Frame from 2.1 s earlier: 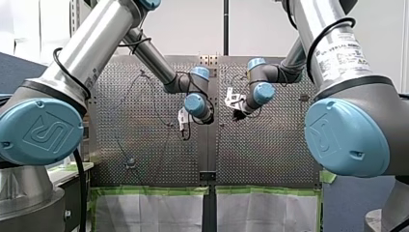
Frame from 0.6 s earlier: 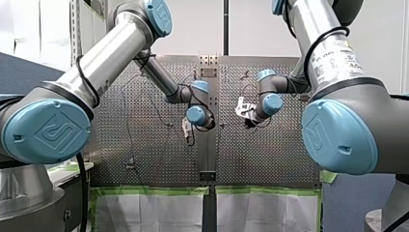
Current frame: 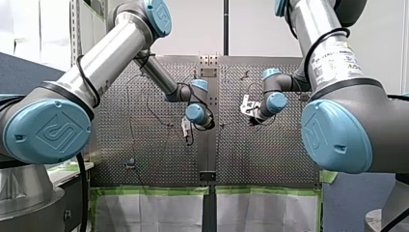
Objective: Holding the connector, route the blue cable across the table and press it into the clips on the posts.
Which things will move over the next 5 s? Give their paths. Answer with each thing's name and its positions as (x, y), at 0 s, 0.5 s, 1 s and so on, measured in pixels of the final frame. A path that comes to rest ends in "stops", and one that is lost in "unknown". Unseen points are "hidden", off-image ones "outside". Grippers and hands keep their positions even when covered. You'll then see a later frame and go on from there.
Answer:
blue cable with connector: (173, 116) (173, 116) (174, 115) (176, 114) (178, 113) (178, 113) (178, 113) (179, 113) (179, 113) (180, 111) (181, 109)
robot's left gripper: (212, 123) (212, 124) (218, 126) (233, 118) (236, 122) (239, 131) (240, 124) (242, 130) (243, 129) (239, 125) (241, 107)
robot's right gripper: (252, 121) (252, 121) (256, 123) (260, 124) (264, 124) (264, 124) (263, 124) (263, 123) (264, 123) (263, 112) (260, 99)

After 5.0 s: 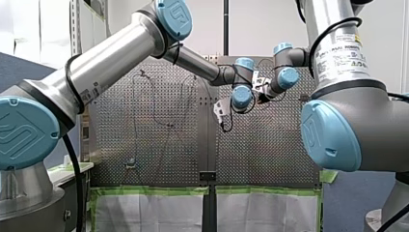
robot's left gripper: (241, 107) (237, 93) (235, 88) (237, 80) (240, 83) (239, 82) (236, 78) (232, 79) (234, 80) (235, 83) (239, 77)
robot's right gripper: (260, 99) (260, 87) (259, 77) (259, 73) (259, 68) (260, 69) (263, 71) (267, 75) stops

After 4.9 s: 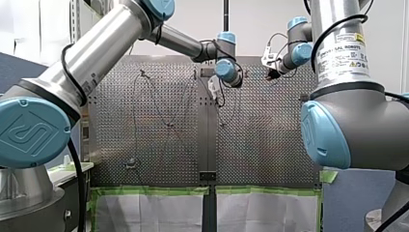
robot's left gripper: (238, 80) (240, 68) (227, 58) (221, 43) (215, 34) (218, 72) (214, 97) (207, 106) (200, 115) (190, 125) (181, 135)

